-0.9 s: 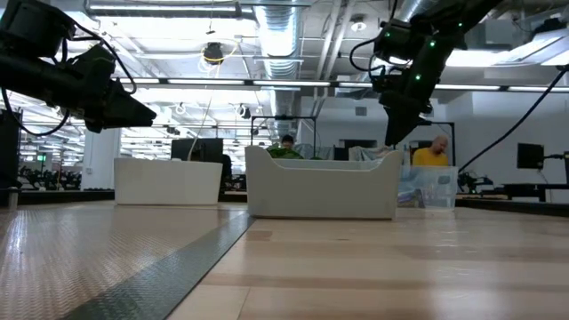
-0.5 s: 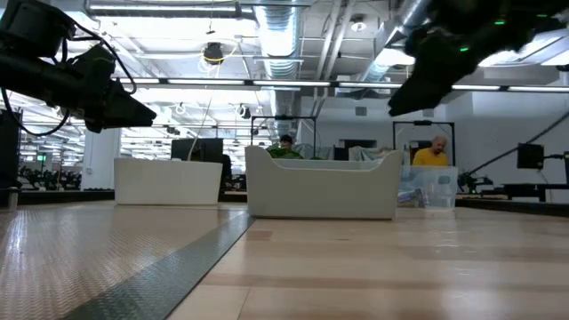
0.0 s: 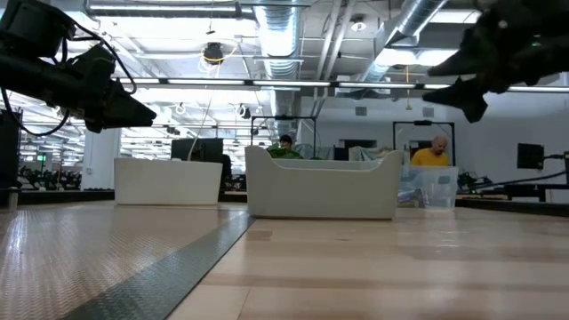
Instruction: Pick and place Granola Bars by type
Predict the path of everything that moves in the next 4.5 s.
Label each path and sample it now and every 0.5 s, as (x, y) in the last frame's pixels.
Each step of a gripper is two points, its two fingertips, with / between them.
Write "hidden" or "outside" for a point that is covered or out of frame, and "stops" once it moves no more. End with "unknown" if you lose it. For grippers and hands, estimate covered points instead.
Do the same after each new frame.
robot's left gripper: (152, 124)/(155, 118) (152, 124)/(155, 118) (152, 124)/(155, 118) (152, 124)/(155, 118) (151, 120)/(154, 114) (155, 78)/(159, 73) (159, 91)/(158, 86) stops
robot's right gripper: (427, 77)/(422, 99) (447, 66)/(433, 85) (445, 79)/(434, 95) stops

